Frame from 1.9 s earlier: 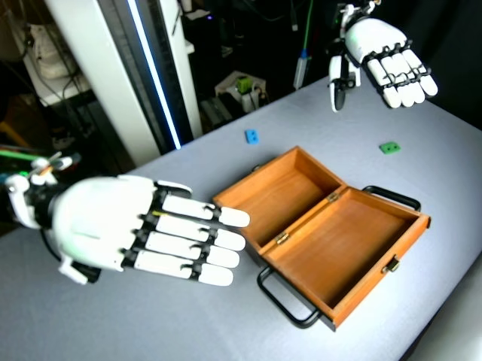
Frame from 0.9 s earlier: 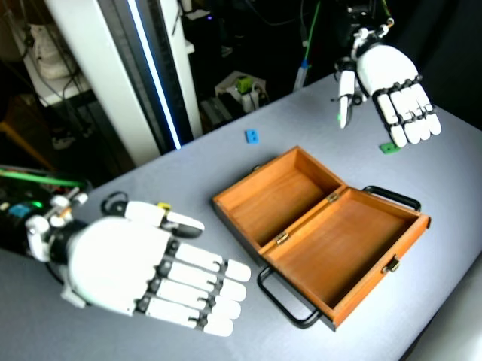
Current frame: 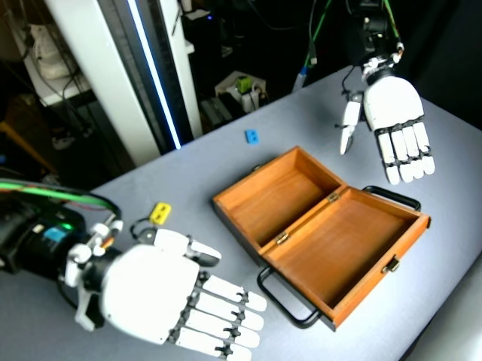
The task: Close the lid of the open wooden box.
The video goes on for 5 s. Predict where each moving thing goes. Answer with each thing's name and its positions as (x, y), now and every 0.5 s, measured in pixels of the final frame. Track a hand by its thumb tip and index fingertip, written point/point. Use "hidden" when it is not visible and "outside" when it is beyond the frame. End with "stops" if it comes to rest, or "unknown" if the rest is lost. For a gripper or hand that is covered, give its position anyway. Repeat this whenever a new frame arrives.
wooden box with hinged lid: (319, 232) (319, 232) (319, 232) (318, 233) (317, 233) (317, 233) (317, 232) (318, 229) (319, 224) stops
left white robot hand: (221, 257)/(266, 305) (219, 268)/(262, 316) (234, 266)/(277, 313) (238, 269)/(280, 316) (241, 271)/(282, 319) (242, 271)/(283, 320) (242, 267)/(282, 317) (244, 262)/(284, 310) (246, 257)/(287, 303) (247, 253)/(287, 299) (244, 256)/(285, 304)
right white robot hand: (343, 153)/(395, 183) (342, 161)/(392, 194) (351, 170)/(401, 201) (349, 172)/(400, 203) (347, 174)/(398, 205) (351, 179)/(396, 208) (354, 180)/(396, 208) (353, 177)/(399, 206) (353, 175)/(403, 205) stops

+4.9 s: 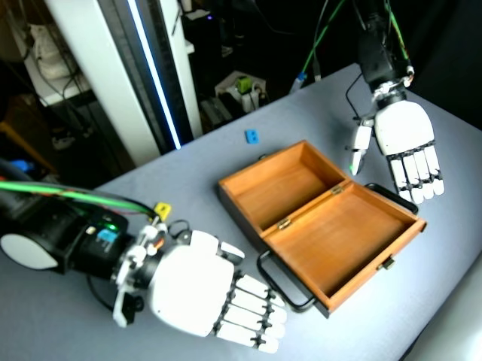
wooden box with hinged lid: (319, 223) (317, 221) (313, 219) (311, 215) (304, 199) (299, 183) (292, 173) (284, 170) (281, 170) (279, 171) (277, 173)
left white robot hand: (244, 256)/(285, 304) (242, 259)/(284, 307) (240, 260)/(281, 306) (242, 258)/(285, 304) (252, 242)/(290, 284) (243, 214)/(289, 255) (230, 188)/(283, 222) (224, 186)/(271, 217) (217, 190)/(265, 216) (209, 193)/(260, 215) (201, 197)/(255, 213)
right white robot hand: (354, 174)/(407, 204) (349, 177)/(395, 203) (348, 177)/(395, 202) (347, 174)/(399, 193) (339, 161)/(401, 189) (331, 142)/(399, 170) (329, 129)/(394, 162) (322, 119)/(383, 160) (319, 117)/(375, 160) (318, 117)/(369, 162) (316, 117)/(362, 163)

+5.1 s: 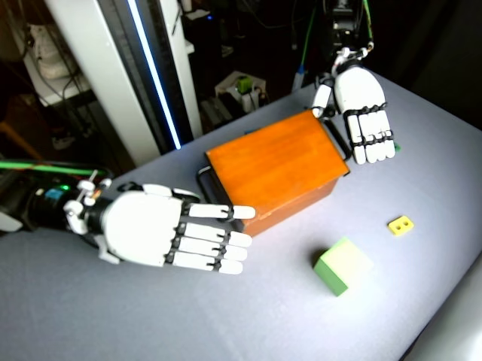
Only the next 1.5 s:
left white robot hand: (200, 198)/(255, 213) (200, 193)/(254, 209) (201, 189)/(254, 205) (201, 187)/(254, 203)
right white robot hand: (316, 117)/(361, 163) (317, 115)/(369, 151) (318, 114)/(376, 139) (319, 113)/(381, 132)

